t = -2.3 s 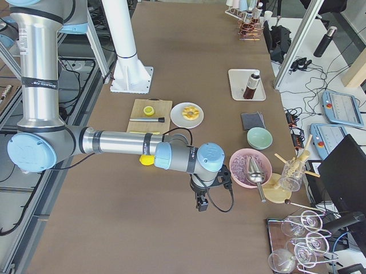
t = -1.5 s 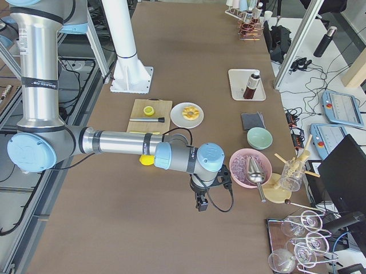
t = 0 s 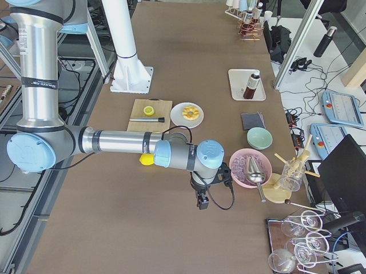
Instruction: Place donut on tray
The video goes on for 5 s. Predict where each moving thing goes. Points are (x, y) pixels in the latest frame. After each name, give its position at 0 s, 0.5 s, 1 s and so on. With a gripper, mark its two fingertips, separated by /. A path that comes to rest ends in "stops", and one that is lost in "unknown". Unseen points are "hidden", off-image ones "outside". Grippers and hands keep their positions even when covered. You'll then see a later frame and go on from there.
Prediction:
white round plate: (187, 115) (187, 115) (187, 115) (187, 115) (187, 115) (187, 115) (187, 115) (187, 115) (187, 114) (189, 104) (196, 79)
golden yellow donut: (190, 113) (190, 113) (190, 113) hidden hidden hidden (190, 113) (191, 112) (191, 112) (193, 102) (199, 77)
left gripper: (201, 210)/(206, 208) (208, 198)/(213, 197) (214, 185)/(218, 184) (210, 159)/(215, 159) (199, 142)/(203, 141) (192, 133)/(195, 133) (187, 134)/(190, 134) (184, 132)/(187, 132) (183, 130)/(185, 129) (184, 120)/(186, 119) (189, 94)/(191, 93)

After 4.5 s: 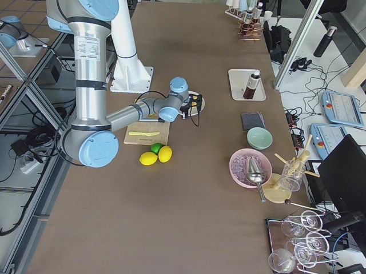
white round plate: (189, 103) (196, 78) (200, 57) (202, 40) (204, 31) (205, 30) (207, 28) stops
golden yellow donut: (193, 101) (199, 76) (203, 56) (204, 40) (206, 31) (207, 30) (209, 28) stops
left gripper: (184, 119)/(186, 118) (189, 93)/(192, 92) (192, 72)/(195, 71) (195, 54)/(196, 52) (196, 44)/(198, 42) (197, 41)/(199, 40) (198, 39)/(200, 37) stops

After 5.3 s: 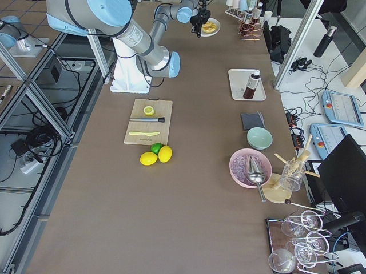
white round plate: (208, 27) (207, 27) (210, 29) (219, 33) (235, 40) (243, 53) (245, 64) (246, 70) (246, 73) (247, 75) (247, 78)
golden yellow donut: (209, 27) (209, 27) (212, 29) (220, 33) (237, 39) (244, 52) (247, 63) (247, 69) (247, 72) (248, 75) (248, 77)
left gripper: (198, 38)/(200, 37) (198, 38)/(201, 37) (198, 38)/(200, 37) (201, 46)/(203, 46) (210, 68)/(213, 68) (219, 95)/(223, 93) (224, 123)/(230, 121) (223, 149)/(229, 148) (215, 166)/(221, 166) (206, 182)/(211, 181) (197, 195)/(202, 195)
right gripper: (201, 22)/(205, 22) (202, 22)/(204, 22) (205, 23)/(207, 23) (213, 27)/(215, 26) (226, 33)/(229, 32) (232, 46)/(234, 46) (233, 59)/(235, 58) (233, 66)/(235, 65) (231, 65)/(235, 64) (229, 61)/(236, 62) (226, 54)/(235, 55)

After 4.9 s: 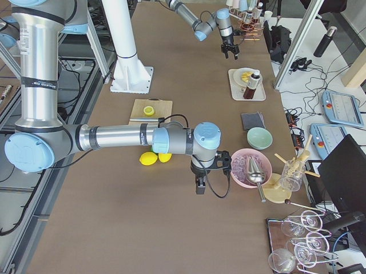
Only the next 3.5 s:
left gripper: (198, 194)/(203, 194) (194, 202)/(198, 202) (191, 206)/(196, 206) stops
right gripper: (227, 58)/(236, 59) (224, 32)/(228, 34) (219, 10)/(221, 12) outside outside outside outside outside

